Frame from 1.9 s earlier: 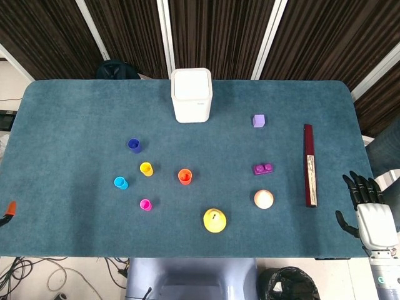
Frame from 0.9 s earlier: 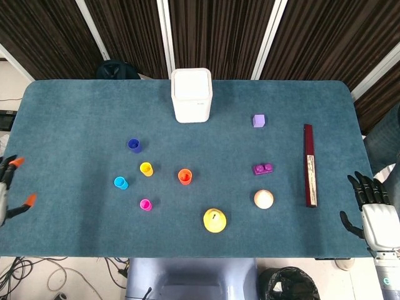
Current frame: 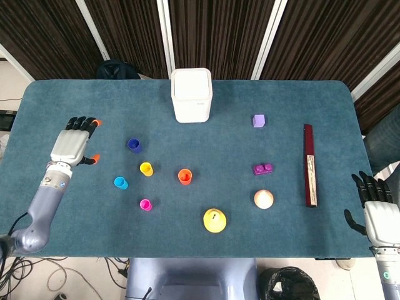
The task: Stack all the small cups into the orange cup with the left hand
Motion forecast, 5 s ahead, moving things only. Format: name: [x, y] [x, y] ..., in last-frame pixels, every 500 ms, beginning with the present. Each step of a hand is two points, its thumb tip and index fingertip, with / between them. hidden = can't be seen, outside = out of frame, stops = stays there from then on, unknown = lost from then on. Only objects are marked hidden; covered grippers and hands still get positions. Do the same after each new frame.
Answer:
dark blue cup: [134, 146] [134, 146] [134, 146] [134, 146] [135, 146] [142, 144] [157, 147] [173, 161] [178, 169] [185, 172] [185, 174]
left robot hand: [99, 156]/[100, 122] [109, 149]/[109, 119] [124, 151]/[127, 126] [130, 151]/[134, 132] [134, 151]/[138, 134] [141, 150]/[145, 135] [154, 154]/[160, 138] [169, 167]/[177, 151] [174, 175]/[183, 161] [181, 178]/[190, 164] [180, 179]/[191, 159]
right robot hand: [346, 211]/[352, 175] [350, 209]/[356, 175] [351, 209]/[358, 176] [352, 209]/[359, 175] [353, 208]/[360, 174] [354, 208]/[362, 173] [355, 207]/[364, 173] [356, 206]/[366, 172] [358, 206]/[368, 172] [360, 206]/[371, 172] [361, 206]/[373, 173]

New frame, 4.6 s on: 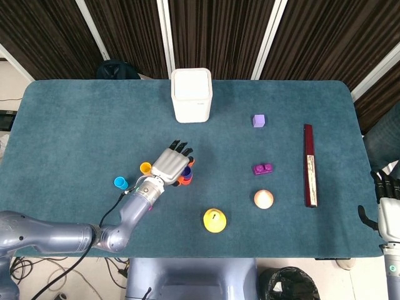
yellow cup: [146, 169] [146, 169] [146, 169] [146, 169] [146, 169] [146, 169] [146, 169] [149, 168] [158, 168] [177, 170] [181, 171]
left robot hand: [182, 178]/[191, 164] [179, 179]/[192, 158] [178, 175]/[192, 149] [159, 166]/[169, 141] [148, 171]/[157, 148] [144, 176]/[154, 152] [143, 175]/[151, 157] [146, 174]/[153, 158] [154, 173]/[160, 160] [173, 175]/[181, 161] [177, 177]/[186, 163]

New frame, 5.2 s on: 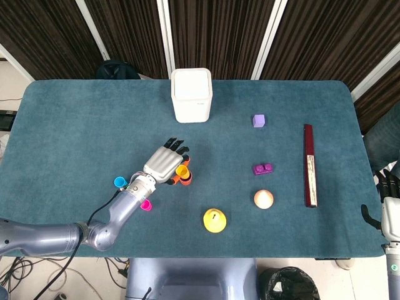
light blue cup: [121, 183] [121, 183] [121, 183] [121, 183] [121, 183] [121, 183] [121, 183] [122, 183] [123, 181] [153, 175] [177, 171]
left robot hand: [178, 177]/[187, 163] [178, 178]/[190, 160] [171, 180]/[183, 157] [132, 190]/[144, 170] [119, 193]/[129, 173] [119, 192]/[129, 174] [119, 191]/[128, 175] [118, 188]/[126, 174] [120, 187]/[127, 174] [150, 181]/[157, 168] [173, 177]/[182, 163]

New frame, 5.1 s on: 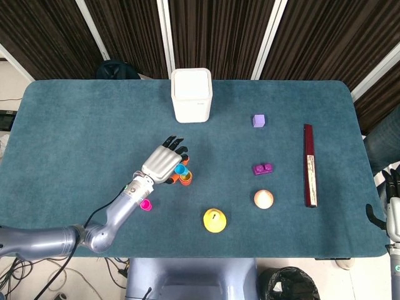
left robot hand: [177, 176]/[186, 163] [176, 177]/[185, 164] [179, 179]/[187, 166] [177, 182]/[192, 161] [166, 184]/[181, 160] [129, 202]/[144, 176] [123, 216]/[138, 193] [133, 215]/[147, 196] [140, 214]/[153, 197] [144, 212]/[153, 200] [141, 209]/[150, 197]

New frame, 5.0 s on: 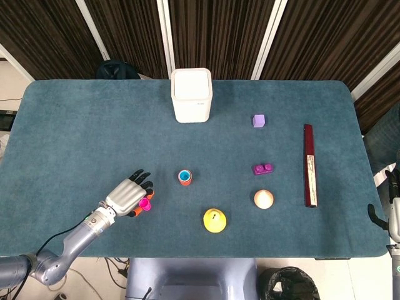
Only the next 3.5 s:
pink cup: [144, 204] [146, 204] [157, 191] [175, 176] [184, 172] [181, 174] [185, 175] [184, 176]
left robot hand: [141, 209]/[150, 197] [142, 209]/[151, 197] [153, 196]/[162, 184] [171, 181]/[179, 168] [181, 178]/[189, 166] [177, 179]/[186, 167] [166, 178]/[181, 152] [117, 184]/[130, 149]
right robot hand: [370, 204]/[386, 171] [370, 204]/[386, 171] [371, 204]/[386, 171] [374, 204]/[390, 171] [374, 204]/[391, 171] [374, 205]/[391, 171] [371, 205]/[386, 172] [360, 207]/[373, 172]

